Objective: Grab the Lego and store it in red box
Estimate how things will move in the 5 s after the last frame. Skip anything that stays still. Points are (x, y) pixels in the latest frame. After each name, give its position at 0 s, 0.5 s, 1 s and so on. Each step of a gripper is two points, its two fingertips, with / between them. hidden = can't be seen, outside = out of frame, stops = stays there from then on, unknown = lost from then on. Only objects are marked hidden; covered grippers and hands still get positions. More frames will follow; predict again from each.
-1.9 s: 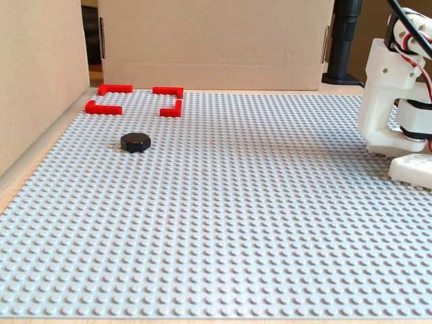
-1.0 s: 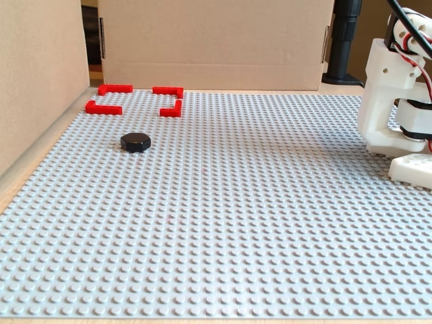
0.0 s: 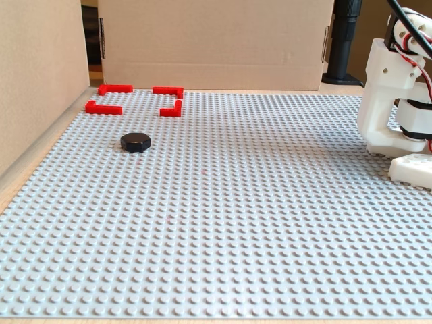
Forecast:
black octagonal Lego piece: (136, 142) (136, 142) (136, 142) (136, 142) (136, 142) (136, 142) (136, 142) (136, 142) (135, 142) (134, 141) (132, 130)
white robot gripper: outside outside outside outside outside (163, 76)/(157, 65) (150, 102)/(144, 90) (142, 127)/(139, 113) (142, 138)/(140, 125) (140, 150)/(140, 138) (134, 140)/(136, 130)

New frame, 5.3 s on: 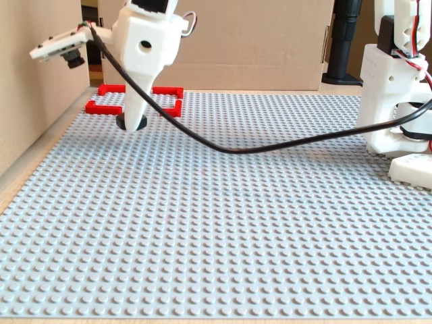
black octagonal Lego piece: (132, 122) (159, 5) hidden hidden (139, 36) (142, 68) (144, 101) stops
white robot gripper: (131, 130)/(134, 122) (157, 13)/(160, 8) outside outside (133, 40)/(144, 36) (135, 66)/(147, 61) (136, 91)/(151, 86) outside outside outside outside

